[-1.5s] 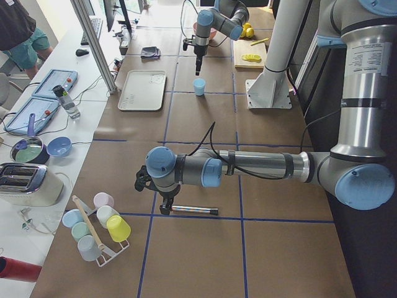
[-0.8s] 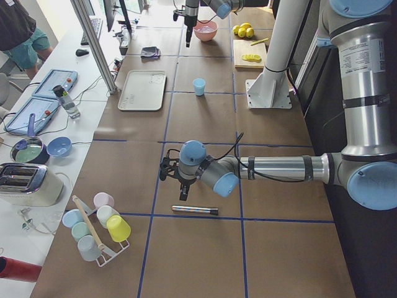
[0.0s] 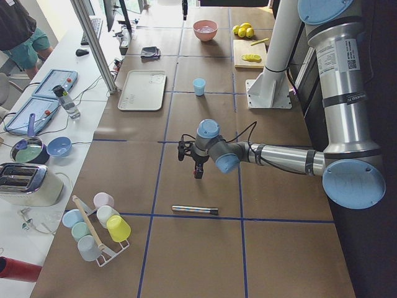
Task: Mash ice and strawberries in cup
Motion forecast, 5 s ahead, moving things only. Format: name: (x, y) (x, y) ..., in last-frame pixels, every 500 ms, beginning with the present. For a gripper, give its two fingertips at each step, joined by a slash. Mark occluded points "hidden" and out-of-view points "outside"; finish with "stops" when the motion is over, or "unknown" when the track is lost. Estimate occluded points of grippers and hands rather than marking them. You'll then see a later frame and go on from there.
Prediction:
red strawberry: (196, 173) (196, 173) (196, 173) (196, 173) (196, 173) (196, 173) (196, 170) (196, 161) (194, 131) (194, 101) (196, 87)
robot's left gripper: (196, 177)/(196, 161) (199, 175)/(199, 160) (197, 177)/(196, 162) (197, 178)/(196, 165) (197, 178)/(196, 166) (197, 177)/(196, 168) (196, 174)/(196, 169) (195, 164)/(195, 159) (191, 135)/(190, 131) (195, 100)/(194, 95) (196, 86)/(195, 83)
robot's right gripper: (184, 20)/(183, 14) (185, 17)/(184, 11) (185, 17)/(184, 11) (185, 17)/(184, 11) (185, 17)/(184, 11) (185, 17)/(184, 11) (185, 17)/(184, 11) (185, 17)/(185, 11) (187, 17)/(186, 11) (189, 11)/(188, 5) (194, 2)/outside

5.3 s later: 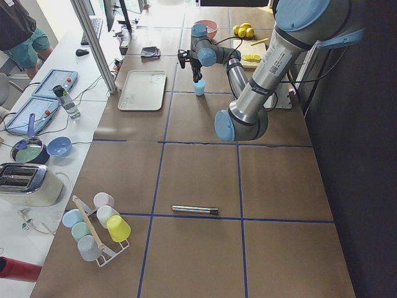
robot's left gripper: (196, 82)/(194, 78) (197, 79)/(196, 75) (198, 81)/(197, 77) (198, 82)/(196, 76) (198, 83)/(194, 72) (195, 90)/(193, 79) (193, 108)/(193, 96) (190, 137)/(193, 124) (187, 163)/(191, 147) (183, 188)/(187, 171) (185, 208)/(188, 190)

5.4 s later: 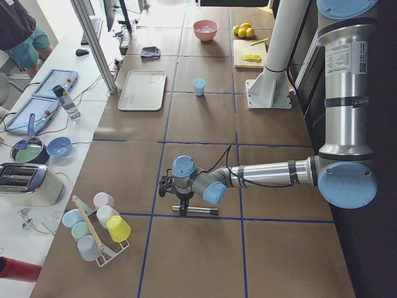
steel muddler with black tip: (195, 210) (195, 210) (195, 210) (195, 210) (195, 210) (194, 209) (191, 206) (181, 183) (165, 147) (159, 113) (172, 84)
robot's left gripper: (185, 213)/(188, 195) (183, 214)/(186, 196) (182, 215)/(184, 197) (182, 217)/(184, 199) (182, 217)/(184, 201) (182, 216)/(184, 204) (181, 212)/(182, 207) (163, 191)/(164, 185) (140, 154)/(143, 149) (146, 108)/(148, 103) (161, 76)/(164, 72)

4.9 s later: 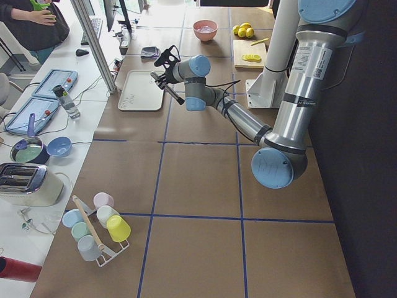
steel muddler with black tip: (167, 88) (184, 72) (193, 64) (197, 63) (199, 63) (197, 64) (196, 65) (195, 67) (196, 70) (196, 73) (197, 74)
robot's left gripper: (156, 82)/(159, 78) (176, 64)/(179, 60) (192, 56)/(195, 53) (194, 55)/(197, 52) (192, 53)/(196, 50) (189, 55)/(192, 52) (188, 57)/(191, 55) (189, 59)/(192, 57) (191, 63)/(194, 60) stops

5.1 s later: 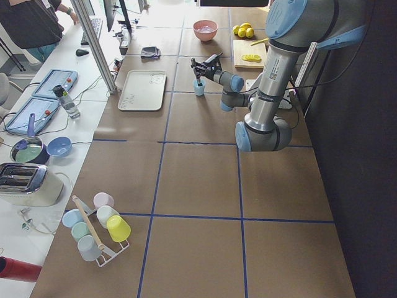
steel muddler with black tip: (197, 74) (197, 75) (198, 75) (198, 74) (194, 71) (184, 69) (174, 67) (158, 94) (162, 124) (172, 154) (180, 179)
robot's left gripper: (191, 65)/(194, 62) (191, 66)/(194, 63) (191, 66)/(194, 63) (191, 66)/(194, 64) (190, 60)/(193, 57) (185, 47)/(188, 44) (166, 57)/(169, 53) (144, 90)/(146, 85) (147, 129)/(148, 124) (161, 158)/(161, 152) (169, 185)/(170, 180)

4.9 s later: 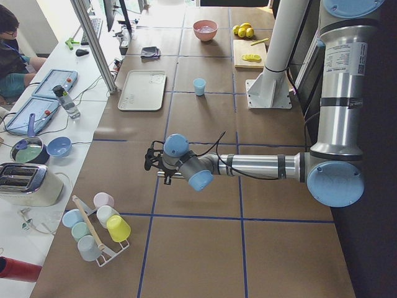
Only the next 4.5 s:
steel muddler with black tip: (179, 176) (183, 187) (186, 198) (188, 199) (189, 201) stops
robot's left gripper: (168, 179)/(169, 174) (170, 197)/(171, 191) (174, 200)/(175, 194) (176, 202)/(177, 196) (178, 204)/(178, 198) (175, 208)/(178, 192) (174, 207)/(178, 188) (166, 209)/(173, 190) (169, 215)/(175, 193) (169, 218)/(174, 195)

